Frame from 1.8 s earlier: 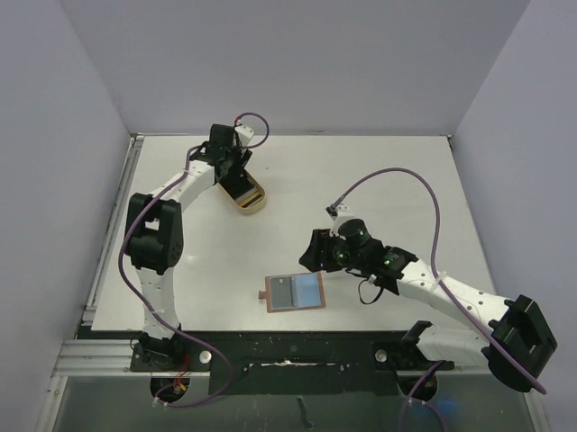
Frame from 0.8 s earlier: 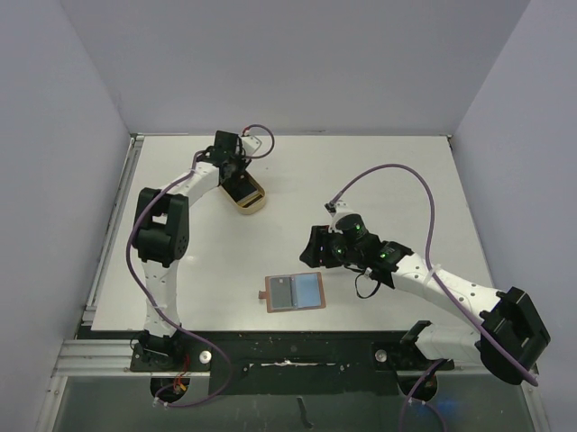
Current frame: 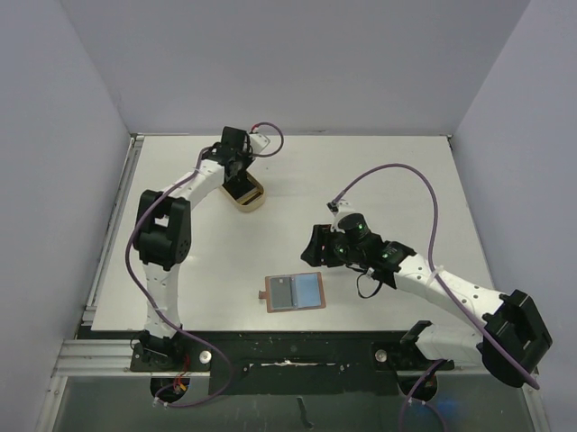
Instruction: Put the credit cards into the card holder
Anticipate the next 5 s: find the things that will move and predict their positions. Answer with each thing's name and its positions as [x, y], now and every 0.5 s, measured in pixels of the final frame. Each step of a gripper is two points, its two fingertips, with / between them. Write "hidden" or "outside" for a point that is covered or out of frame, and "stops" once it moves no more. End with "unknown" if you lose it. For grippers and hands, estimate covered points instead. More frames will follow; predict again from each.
black credit card: hidden [236, 162] [249, 188] [264, 234] [279, 264] [280, 279] [282, 287] [285, 290] [287, 291] stops
robot's left gripper: [233, 169]/[234, 169] [235, 155]/[235, 155] [246, 184]/[246, 184] [258, 230]/[258, 230] [275, 260]/[275, 260] [273, 274]/[273, 274] [277, 284]/[277, 284] [276, 287]/[276, 287] [279, 289]/[279, 289] stops
robot's right gripper: [303, 256]/[316, 255] [305, 254]/[318, 253] [314, 262]/[327, 262] [314, 273]/[327, 273] [318, 282]/[328, 283] [318, 287]/[326, 287] [316, 290]/[321, 290] stops

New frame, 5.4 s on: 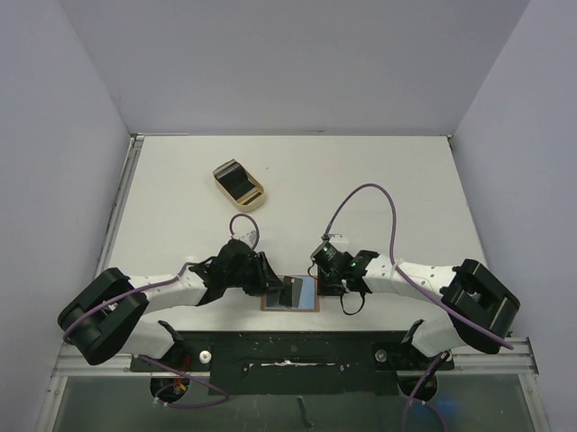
robot's left gripper: [278, 289]/[283, 287] [289, 292]/[294, 290] [292, 291]/[296, 290] [285, 264]/[291, 263] [246, 179]/[256, 180] [220, 160]/[232, 164] [222, 167]/[234, 173] [219, 170]/[228, 176] [225, 172]/[227, 174] [231, 169]/[231, 169] [238, 174]/[238, 174]
robot's right gripper: [319, 292]/[322, 292] [317, 291]/[320, 291] [317, 290]/[320, 290] [315, 281]/[328, 282] [319, 268]/[333, 269] [320, 266]/[335, 267] [319, 261]/[334, 262] [318, 260]/[333, 261] [319, 259]/[334, 261] [325, 260]/[340, 262] [325, 260]/[340, 263]

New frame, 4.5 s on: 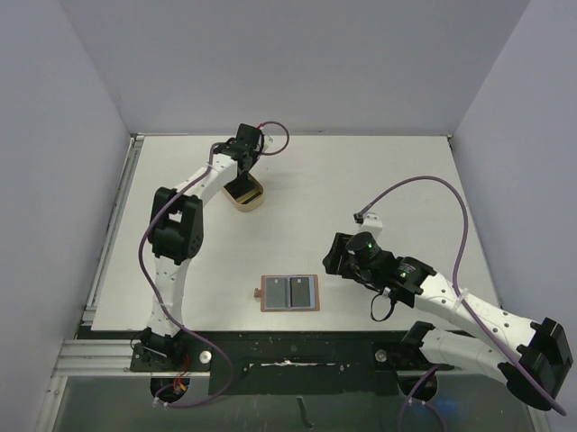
robot's left gripper: [231, 171]/[231, 171] [239, 175]/[239, 175] [239, 177]/[245, 180] [219, 170]/[235, 179] [219, 172]/[232, 181] [224, 171]/[226, 173] [226, 172]/[229, 173] [229, 173]/[230, 174] [229, 172]/[230, 173] [227, 175]/[227, 175] [229, 190]/[229, 190]
robot's right gripper: [325, 261]/[340, 263] [325, 260]/[340, 263] [325, 261]/[340, 262] [325, 262]/[340, 263] [323, 259]/[338, 261] [322, 260]/[337, 262] [322, 259]/[337, 261] [320, 257]/[336, 259] [320, 257]/[335, 259] [317, 257]/[332, 259] [309, 254]/[323, 257]

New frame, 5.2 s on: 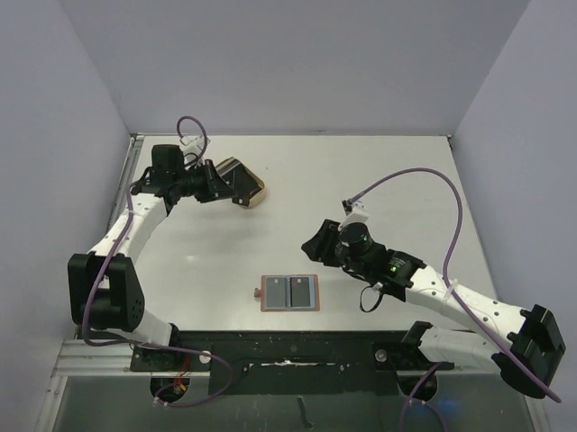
black credit card: hidden hidden [272, 236] [273, 242] [274, 247] [275, 252] [278, 256] stops
black credit card: [243, 188] [259, 212] [270, 236] [272, 243] [273, 248] [274, 253] [276, 257] stops
robot's left gripper: [237, 194]/[237, 194] [251, 225]/[251, 225] [263, 243]/[263, 243] [264, 248]/[264, 248] [264, 251]/[264, 251] [263, 254]/[263, 254] [266, 259]/[266, 259] stops
robot's right gripper: [304, 247]/[312, 248] [287, 227]/[296, 230] [276, 224]/[285, 227] [283, 228]/[283, 228] [287, 236]/[287, 236] [292, 231]/[293, 232] [293, 232]/[296, 233] [290, 241]/[292, 241] [291, 243]/[293, 244] stops

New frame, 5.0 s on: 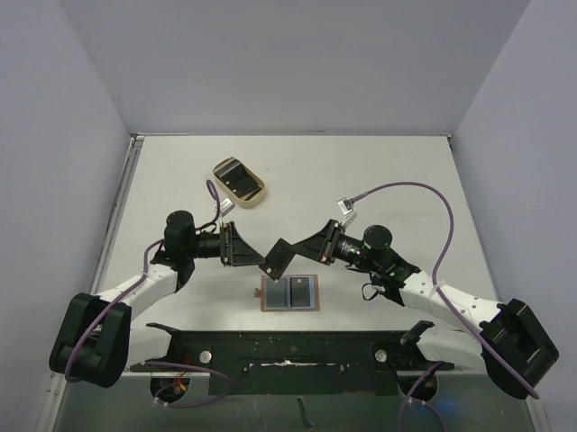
black credit card: [279, 259] [280, 259] [285, 258] [298, 258] [308, 260] [311, 260] [313, 260] [313, 259] [314, 261] [309, 268] [302, 279]
black credit card: [278, 260] [278, 260] [279, 260] [273, 243] [256, 200] [244, 185] [235, 173] [238, 176] stops
robot's left gripper: [265, 261]/[266, 261] [265, 261]/[266, 261] [266, 263]/[266, 263] [263, 255]/[263, 255] [239, 190]/[239, 190] [223, 180]/[223, 180] [227, 173]/[227, 173] [226, 177]/[228, 178] [226, 173]/[231, 176] [232, 170]/[238, 172] [245, 239]/[251, 241]
robot's right gripper: [291, 247]/[291, 247] [291, 246]/[291, 246] [297, 243]/[297, 243] [311, 245]/[311, 245] [318, 249]/[318, 249] [321, 248]/[321, 248] [323, 248]/[323, 248] [323, 247]/[323, 247] [324, 249]/[324, 249] [319, 255]/[319, 255] [307, 267]/[307, 267]

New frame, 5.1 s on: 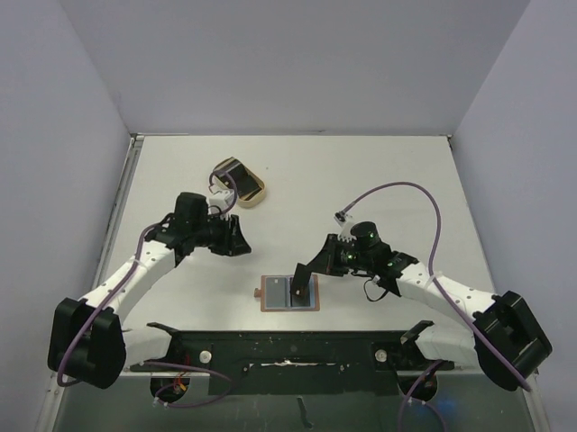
black credit card: [300, 281] [295, 283] [294, 283] [295, 283] [296, 284] [297, 284] [298, 286] [299, 293] [298, 295] stops
robot's left gripper: [244, 248]/[250, 249] [253, 276]/[259, 276] [256, 286]/[262, 286] [257, 290]/[261, 290] [259, 290]/[263, 290] [261, 293]/[264, 293] [262, 293]/[262, 293] [262, 289]/[262, 289] stops
robot's right gripper: [306, 268]/[306, 268] [300, 270]/[300, 270] [299, 269]/[299, 269] [301, 270]/[301, 270] [302, 268]/[302, 268] [303, 271]/[303, 271] [304, 273]/[304, 273] [305, 281]/[305, 281] [303, 283]/[303, 283] [301, 282]/[301, 282] [295, 282]/[301, 281]

